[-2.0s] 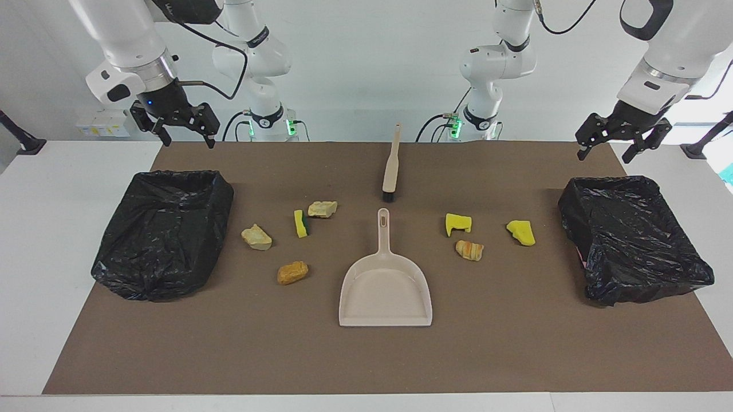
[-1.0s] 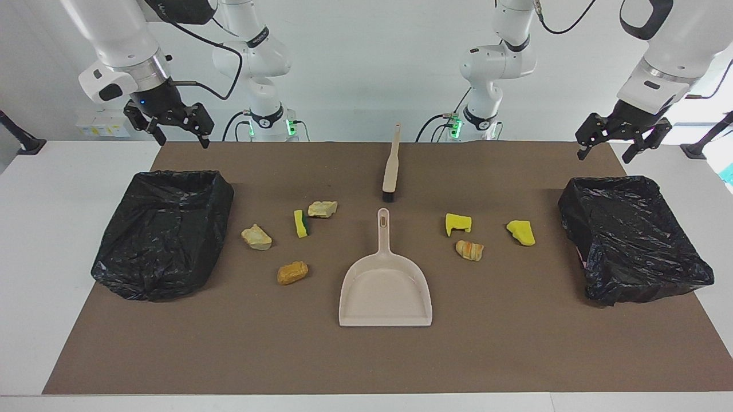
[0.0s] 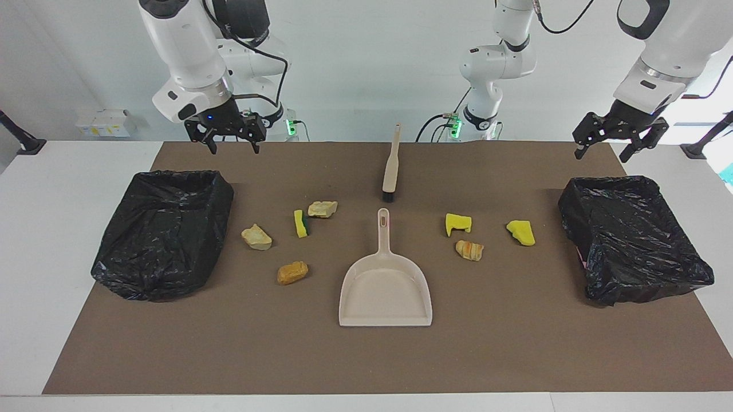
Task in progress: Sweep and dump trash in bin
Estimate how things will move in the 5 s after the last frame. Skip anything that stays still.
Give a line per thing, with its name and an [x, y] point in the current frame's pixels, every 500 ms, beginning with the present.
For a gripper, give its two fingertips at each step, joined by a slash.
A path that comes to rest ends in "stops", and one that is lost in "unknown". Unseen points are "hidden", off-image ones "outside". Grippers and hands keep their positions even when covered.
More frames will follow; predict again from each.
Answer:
beige dustpan: [386, 282] [386, 282] [386, 282] [386, 282] [386, 282] [386, 282] [383, 281] [378, 280] [362, 277] [348, 258] [347, 242]
beige hand brush: [392, 167] [392, 167] [392, 167] [392, 167] hidden hidden hidden [392, 167] [392, 167] [406, 176] [433, 186]
robot's left gripper: [577, 156]/[619, 158] [531, 146]/[570, 150] [476, 139]/[510, 145] [441, 134]/[473, 141] [417, 133]/[447, 139] [395, 132]/[423, 138] [385, 139]/[410, 144] [385, 140]/[409, 145] [394, 144]/[401, 146] [401, 149]/[409, 149] [443, 164]/[451, 164]
robot's right gripper: [225, 156]/[264, 156] [268, 181]/[305, 179] [305, 202]/[341, 199] [343, 224]/[376, 219] [366, 232]/[397, 227] [368, 233]/[390, 230] [372, 235]/[382, 233] [361, 229]/[372, 226] [318, 221]/[329, 217] [299, 214]/[308, 207] [298, 208]/[304, 199]

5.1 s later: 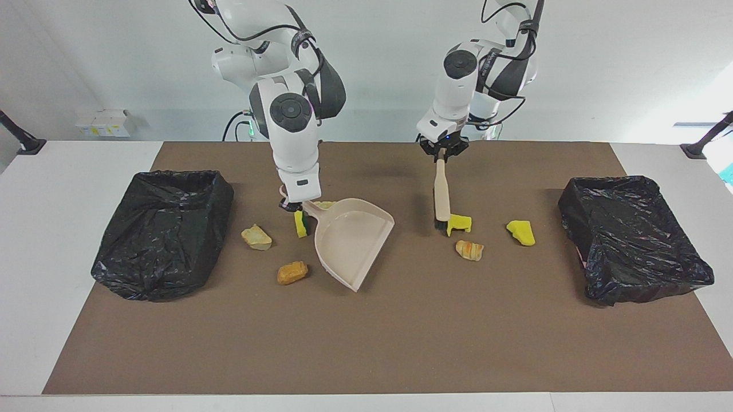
beige dustpan: [348, 238] [357, 228] [356, 228] [356, 223] [357, 222] [372, 222] stops
beige hand brush: [441, 189] [532, 209] [555, 207] [539, 217] [523, 221] [452, 214] [419, 204] [420, 203] [443, 209] [466, 233] [452, 232]
notched yellow sponge piece: [458, 223] [458, 223] [458, 223] [458, 223] [458, 223] [429, 205] [416, 193] [410, 195] [404, 204] stops
yellow sponge wedge: [521, 232] [521, 232] [521, 232] [521, 232] [507, 234] [436, 223] [401, 212] [390, 210] stops
orange striped bread piece: [470, 250] [470, 250] [470, 250] [470, 250] [470, 250] [439, 255] [428, 256] [429, 256] [429, 256] [429, 256] [422, 250]
robot's left gripper: [456, 168]/[464, 167] [510, 178]/[518, 175] [530, 181]/[538, 178] [521, 187]/[529, 185] [485, 192]/[493, 192] [448, 185]/[456, 186] [413, 171]/[421, 173] [407, 170]/[416, 171] [426, 181]/[434, 180] [453, 204]/[461, 203] [451, 213]/[459, 215]
robot's right gripper: [298, 208]/[302, 199] [312, 213]/[315, 204] [312, 215]/[314, 207] [312, 218]/[312, 209] [318, 219]/[318, 211] [324, 223]/[324, 214] [331, 222]/[331, 213] [331, 222]/[331, 213] [331, 222]/[331, 213] [330, 220]/[330, 211] [328, 217]/[329, 208]

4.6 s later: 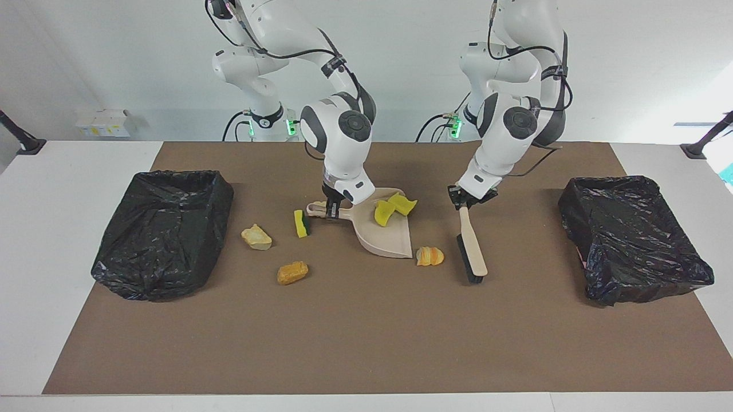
beige dustpan: [374, 222] [374, 222] [373, 222] [372, 222] [369, 223] [356, 224] [302, 206] [262, 196] [184, 184] [137, 196] [117, 207]
beige hand brush: [470, 239] [446, 230] [422, 221] [418, 220] [414, 219] [426, 221] [417, 186] [407, 167] [400, 160] stops
notched yellow sponge piece: [402, 204] [402, 205] [402, 206] [399, 206] [392, 208] [380, 207] [329, 192] [291, 184] [214, 176] [171, 189] [154, 206]
yellow sponge wedge: [385, 212] [384, 212] [384, 213] [378, 211] [368, 208] [355, 206] [301, 188] [262, 178] [184, 171] [139, 181] [127, 190]
orange striped bread piece: [429, 256] [419, 248] [409, 241] [396, 234] [375, 225] [362, 225] [309, 209] [272, 201] [194, 192] [147, 203] [128, 213]
robot's left gripper: [457, 210]/[465, 210] [448, 209]/[456, 211] [429, 192]/[437, 195] [412, 185]/[420, 188] [413, 189]/[421, 191] [420, 185]/[428, 185] [406, 160]/[414, 159] [392, 139]/[399, 139] [389, 137]/[396, 137] [389, 137]/[396, 136] [387, 140]/[403, 138]
robot's right gripper: [329, 219]/[329, 210] [328, 217]/[329, 208] [327, 216]/[329, 208] [327, 216]/[328, 208] [321, 216]/[323, 208] [297, 213]/[299, 204] [248, 207]/[250, 197] [181, 196]/[183, 185] [118, 190]/[119, 180] [49, 196]/[52, 186] [40, 185]/[48, 176]

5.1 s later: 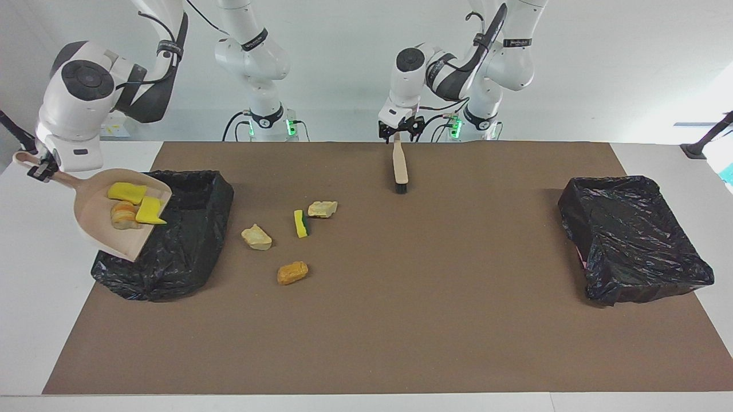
beige dustpan: [114, 209] [116, 205] [102, 205] [95, 205] [151, 205] [198, 214] [249, 219] [300, 217] [339, 221] [372, 237] [397, 256]
notched yellow sponge piece: [151, 211] [173, 219] [182, 217] [187, 216] hidden hidden [187, 216] stops
yellow sponge wedge: [127, 192] [159, 193] [163, 204] [166, 211] hidden [166, 212] stops
orange striped bread piece: [125, 215] [160, 226] [153, 228] [149, 229] hidden [149, 229] stops
robot's left gripper: [386, 143]/[407, 141] [392, 173]/[420, 170] [430, 197]/[462, 194] [496, 171]/[532, 171] [535, 134]/[574, 134] [554, 138]/[594, 138] [566, 140]/[608, 141] stops
robot's right gripper: [44, 179]/[52, 169] [51, 166]/[59, 157] [24, 165]/[31, 155] [28, 168]/[35, 158] [76, 177]/[82, 167] [129, 182]/[137, 174] [209, 173]/[220, 168] [279, 164]/[290, 161] [329, 169]/[340, 167] [379, 196]/[389, 196] [393, 211]/[406, 210]

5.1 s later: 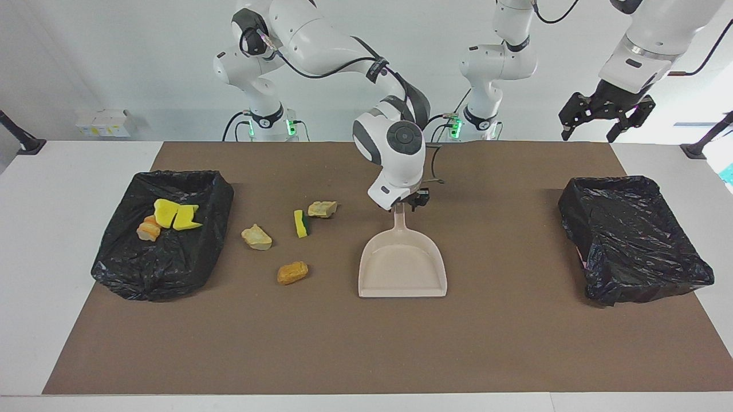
beige dustpan: [402, 259] [402, 259] [402, 259] [402, 259] [402, 259] [402, 259] [402, 259] [402, 259] [402, 259] [404, 253] [405, 243]
beige hand brush: hidden hidden [399, 158] [399, 158] [399, 158] [397, 158] [396, 158] [394, 158] [389, 158] [354, 164] [311, 180]
robot's left gripper: [567, 138]/[609, 139] [566, 137]/[608, 139] [547, 140]/[590, 143] [484, 171]/[524, 175] [434, 190]/[470, 197] [400, 208]/[433, 213] [389, 214]/[421, 217] [389, 215]/[419, 218] [392, 215]/[412, 218] [403, 211]/[413, 212] [421, 201]/[430, 205]
robot's right gripper: [391, 210]/[411, 209] [384, 189]/[415, 188] [380, 151]/[409, 152] [380, 142]/[406, 142] [380, 133]/[405, 133] [381, 133]/[402, 134] [387, 136]/[399, 136] [390, 137]/[397, 137] [386, 134]/[393, 134] [354, 134]/[362, 135] [316, 147]/[325, 148]

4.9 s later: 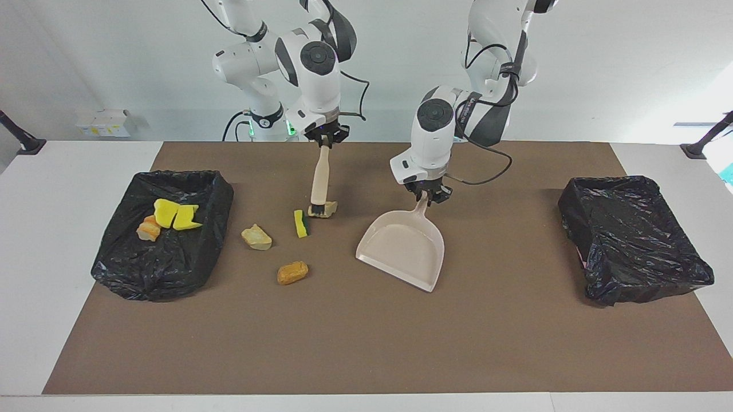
beige dustpan: [404, 244] [411, 242] [414, 232] [416, 227] [410, 216] stops
beige hand brush: [322, 175] [261, 201] [249, 219] [242, 229] [286, 223] [322, 218] [329, 215] [309, 197] [339, 196] [382, 197] [373, 196]
pale beige chunk: [257, 237] [257, 238] [254, 239] [254, 240] [295, 236] [333, 230] [349, 228] [350, 228] [361, 230] [391, 237] [387, 237]
yellow and green sponge piece: [301, 223] [301, 223] [301, 223] [301, 223] [302, 223] [336, 212] [344, 209] [345, 208] [361, 214] [410, 230] [413, 230]
pale beige chunk: [323, 209] [323, 209] [323, 209] [323, 209] [323, 209] [337, 198] [339, 196] [338, 197] [343, 195] [353, 193] [353, 192]
robot's left gripper: [417, 201]/[427, 205] [438, 202]/[446, 208] [452, 203]/[458, 211] [452, 199]/[456, 207] [446, 192]/[450, 200] stops
robot's right gripper: [325, 144]/[333, 145] [267, 168]/[276, 170] [239, 196]/[248, 197] [249, 198]/[258, 199] [287, 195]/[295, 195] [329, 187]/[337, 187] [312, 181]/[320, 182] [308, 167]/[316, 167] [335, 172]/[343, 172] [382, 170]/[390, 170] [366, 164]/[374, 164]

